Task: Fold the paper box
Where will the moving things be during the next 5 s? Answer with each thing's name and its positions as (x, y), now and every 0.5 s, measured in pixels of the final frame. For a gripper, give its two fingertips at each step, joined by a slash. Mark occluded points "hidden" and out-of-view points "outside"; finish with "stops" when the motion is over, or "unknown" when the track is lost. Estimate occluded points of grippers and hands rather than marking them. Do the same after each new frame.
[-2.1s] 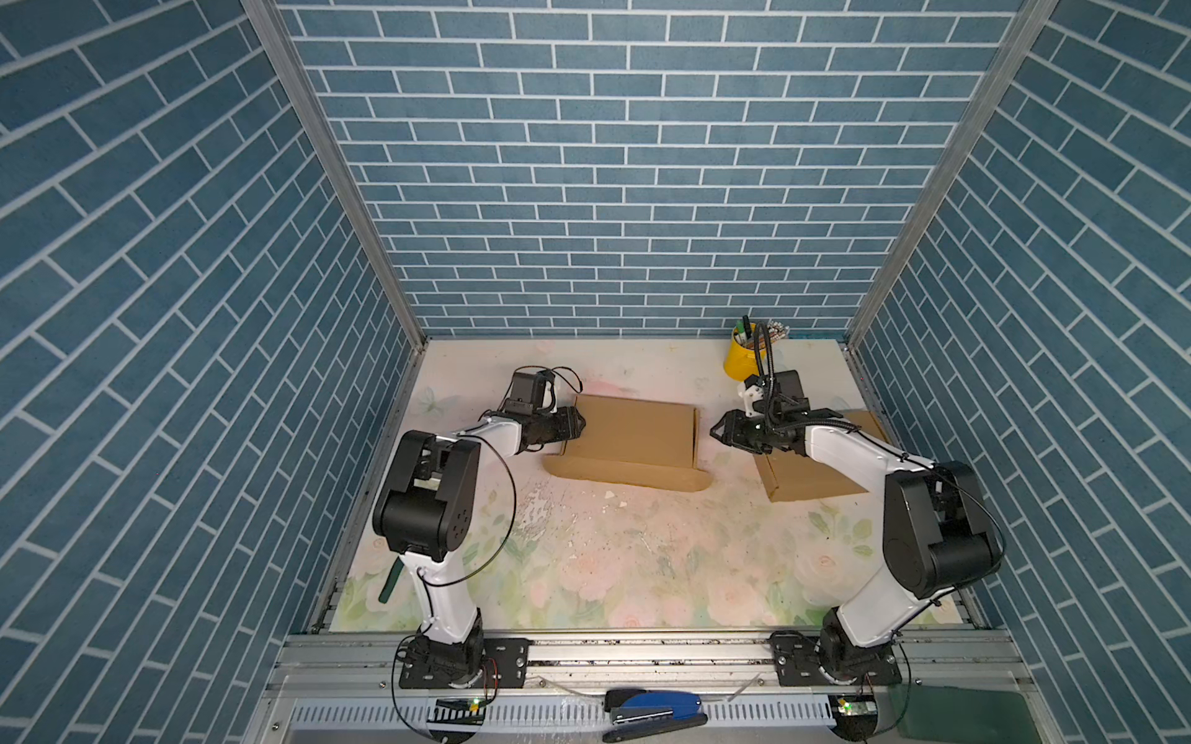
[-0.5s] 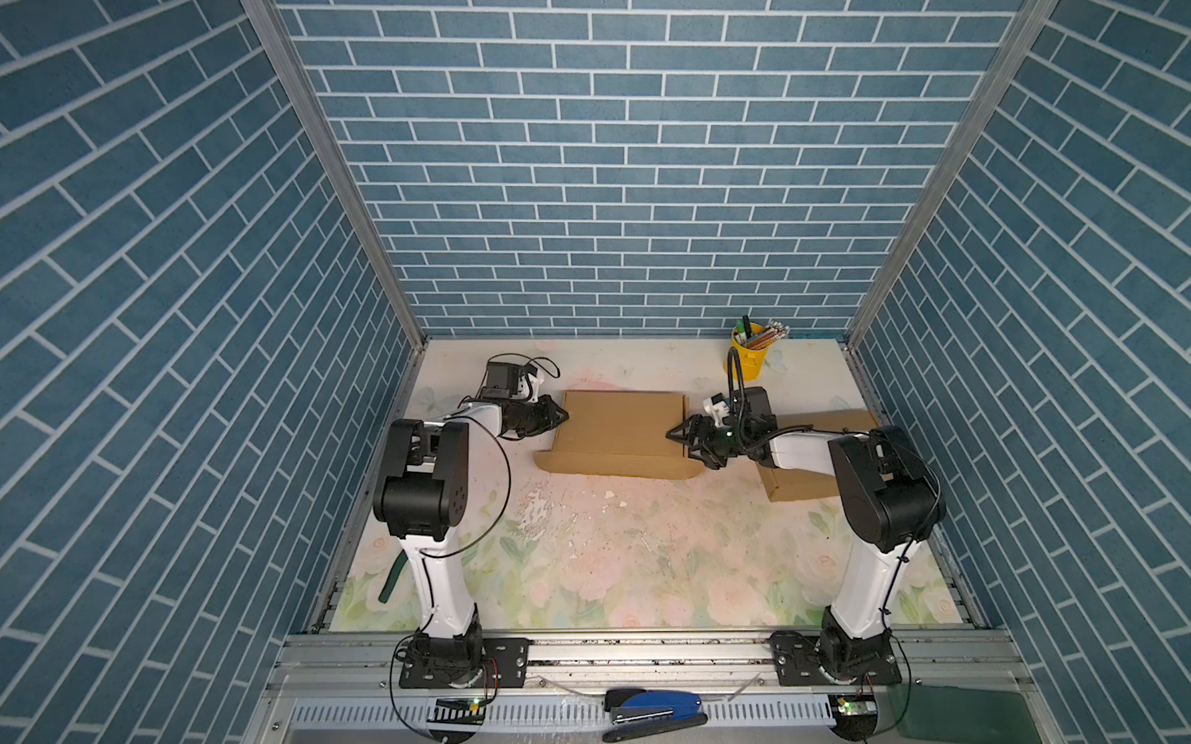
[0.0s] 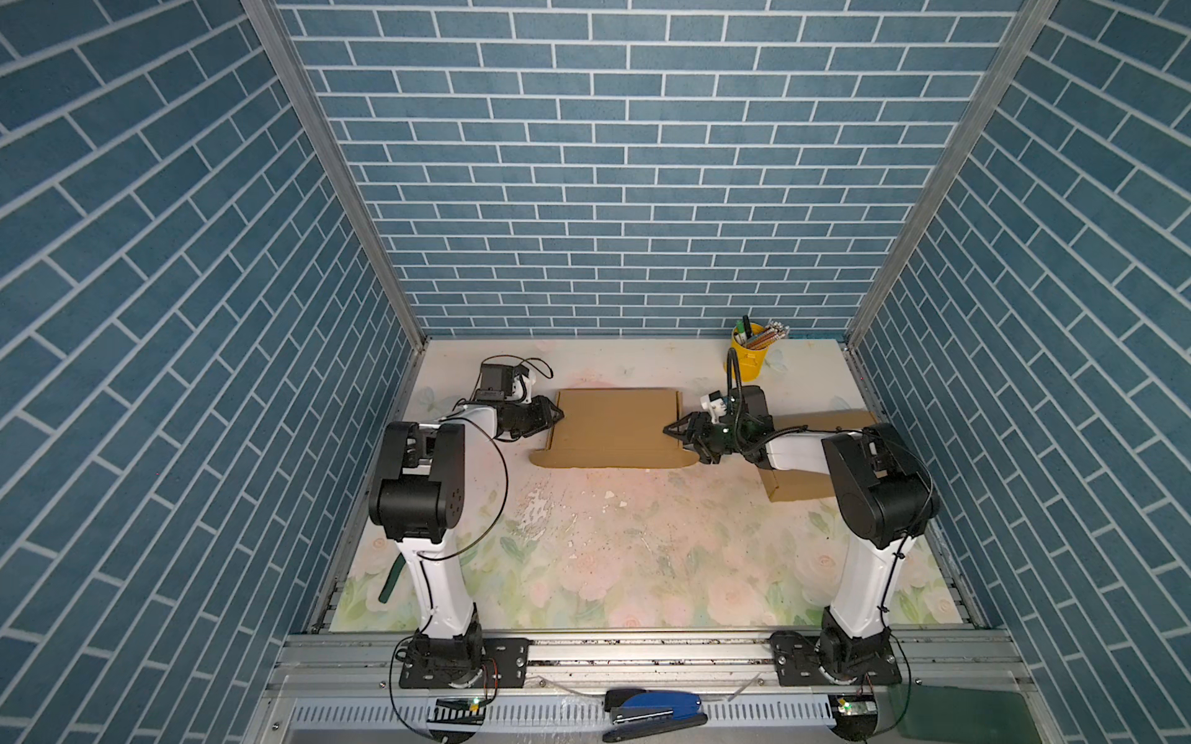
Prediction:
brown cardboard box: (614, 428) (613, 420) (623, 417) (624, 422) (626, 428) (627, 433) (617, 448) (622, 456) (620, 477) stops
robot's left gripper: (550, 420)/(563, 415) (535, 397)/(553, 393) (590, 408)/(610, 437) (611, 446)/(616, 484) (606, 437)/(607, 471) (606, 438)/(606, 460) (598, 447)/(598, 469) (597, 446)/(599, 471) (600, 470)/(604, 494) stops
robot's right gripper: (664, 431)/(674, 445) (664, 425)/(671, 440) (676, 424)/(681, 440) (684, 426)/(690, 443) (687, 433)/(692, 452) (689, 437)/(694, 459) (696, 431)/(701, 459) (730, 421)/(737, 444) (740, 444)/(754, 457) (704, 466)/(720, 473) (692, 451)/(703, 456)

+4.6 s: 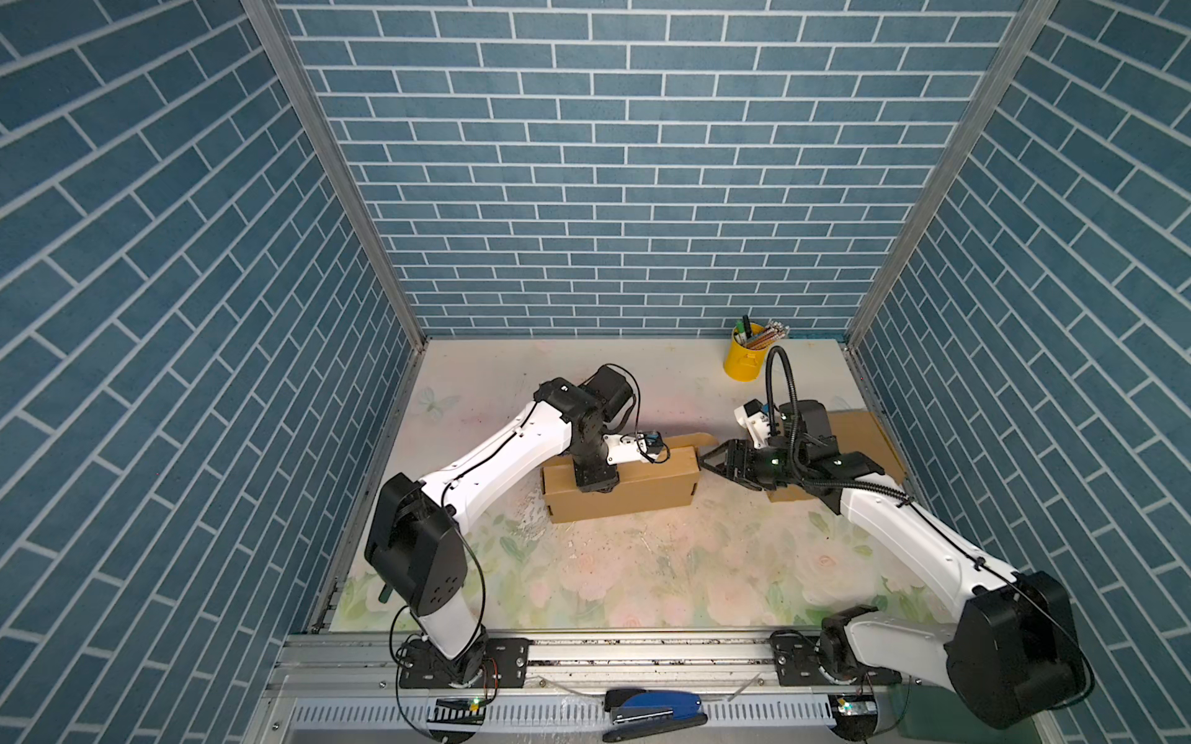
robot's right gripper: (700, 462)/(715, 469) (693, 451)/(701, 455) (693, 451)/(703, 455) (715, 435)/(733, 430) (708, 443)/(721, 432) (709, 444)/(712, 442) (703, 447)/(704, 446) (700, 446)/(705, 444) (704, 435)/(711, 431) (703, 438)/(703, 438) (698, 436)/(698, 436)

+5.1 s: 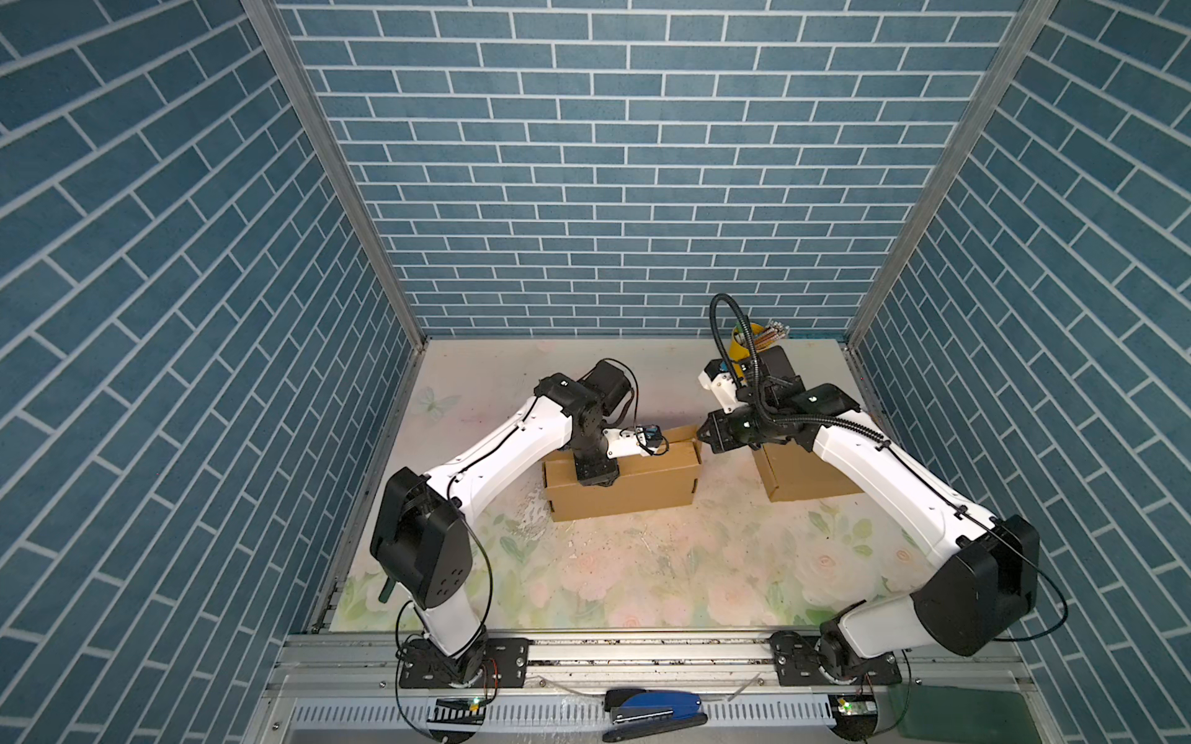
robot's left gripper: (605, 464)/(609, 485) (602, 453)/(608, 481) (605, 432)/(614, 468) (547, 422)/(568, 446) (525, 445)/(545, 460) (529, 449)/(539, 456) (543, 447)/(543, 447) (547, 449)/(547, 449) stops

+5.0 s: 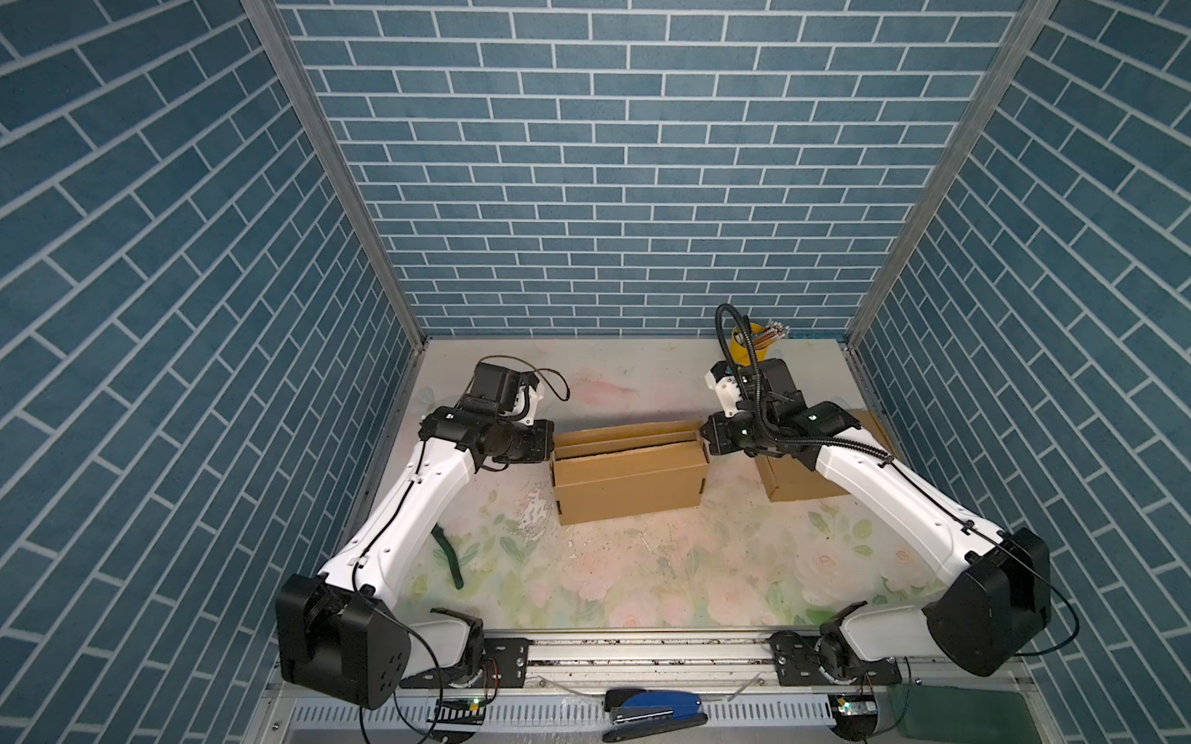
robot's left gripper: (553, 447)/(554, 447) (554, 447)/(555, 447) (553, 452)/(554, 452) (555, 450)/(555, 450) (561, 450)/(561, 450) (563, 450)/(564, 450) (564, 451)/(565, 451) (568, 453)/(569, 453) (566, 466)/(576, 467) (545, 435)/(566, 430) (563, 426)/(581, 418)
robot's right gripper: (701, 432)/(701, 432) (701, 432)/(701, 432) (700, 432)/(701, 432) (690, 441)/(703, 438) (701, 447)/(735, 418) (652, 485)/(661, 437) (639, 495)/(645, 449) (638, 491)/(643, 452) (639, 485)/(644, 454) stops

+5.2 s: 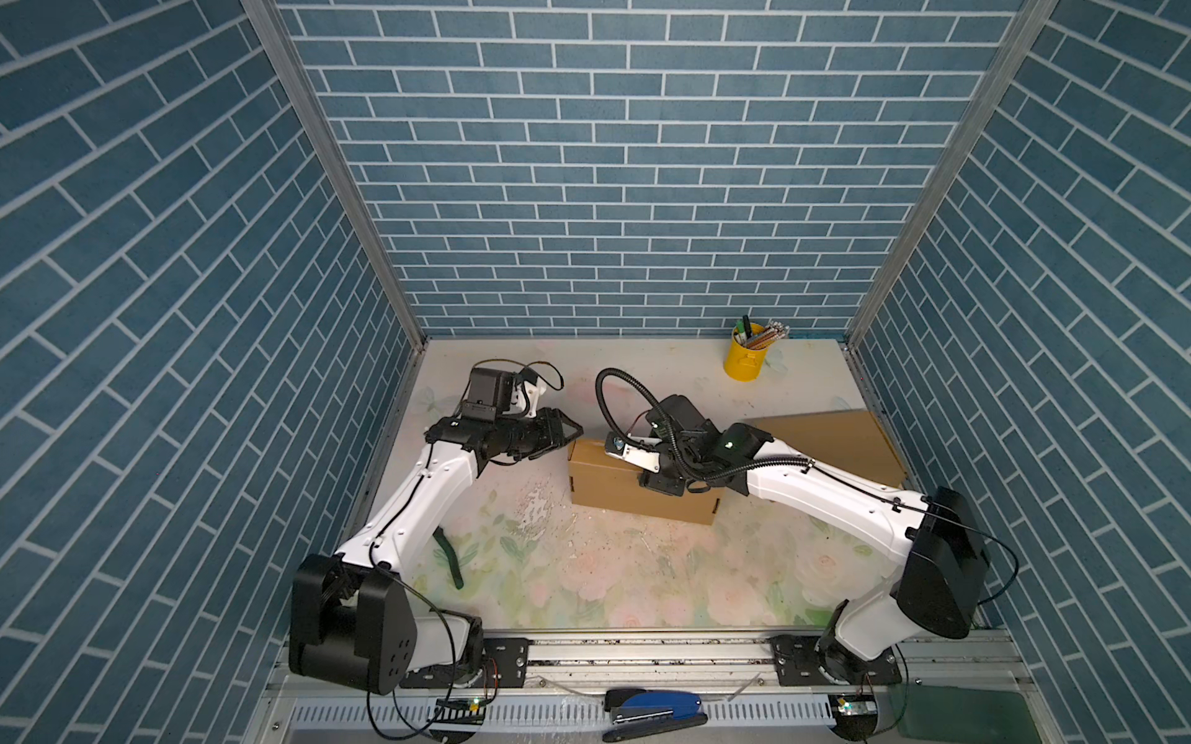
robot's left gripper: (565, 437)/(582, 430) (566, 452)/(580, 446) (568, 450)/(580, 446) (568, 449)/(580, 445) (567, 451)/(579, 447) (567, 452)/(579, 448) (565, 454)/(579, 450) stops
robot's right gripper: (642, 476)/(648, 447) (639, 477)/(646, 447) (640, 481)/(652, 445) (660, 440)/(685, 412) (724, 440)/(752, 447) (711, 461)/(733, 471) (709, 467)/(725, 475) (709, 463)/(724, 471) (712, 466)/(727, 473) (715, 465)/(727, 470) (717, 460)/(726, 464)

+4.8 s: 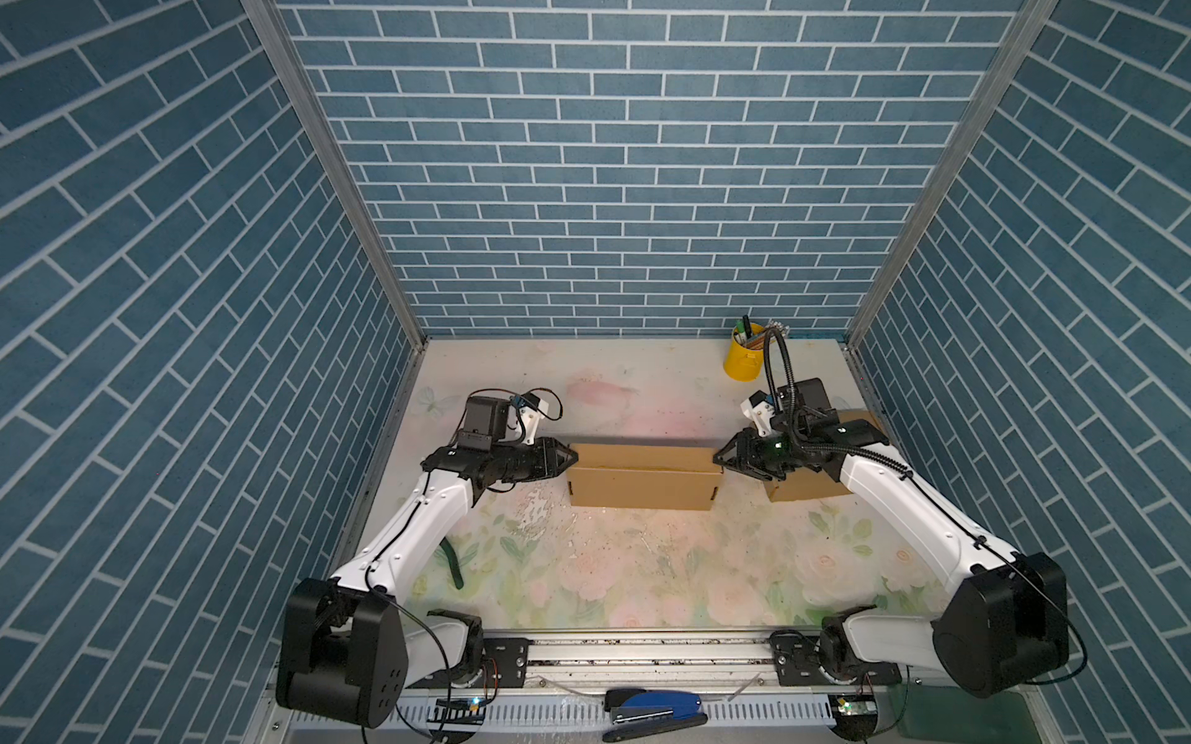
brown cardboard box: (644, 476) (644, 476) (644, 476) (645, 473) (651, 447) (658, 433) stops
robot's left gripper: (564, 461)/(576, 458) (565, 461)/(577, 458) (564, 460)/(577, 458) (554, 459)/(574, 455) (499, 419)/(522, 412) (505, 434)/(530, 425) (556, 443)/(583, 439) (588, 440)/(613, 437) (575, 434)/(603, 432) (470, 431)/(513, 432) (452, 454)/(494, 450)
robot's right gripper: (715, 459)/(727, 464) (711, 455)/(737, 454) (660, 472)/(677, 441) (654, 479)/(661, 454) (659, 420)/(664, 399) (675, 466)/(678, 432) (723, 444)/(751, 434) (713, 433)/(733, 439) (716, 428)/(737, 435) (839, 438)/(871, 451) (821, 439)/(851, 448)

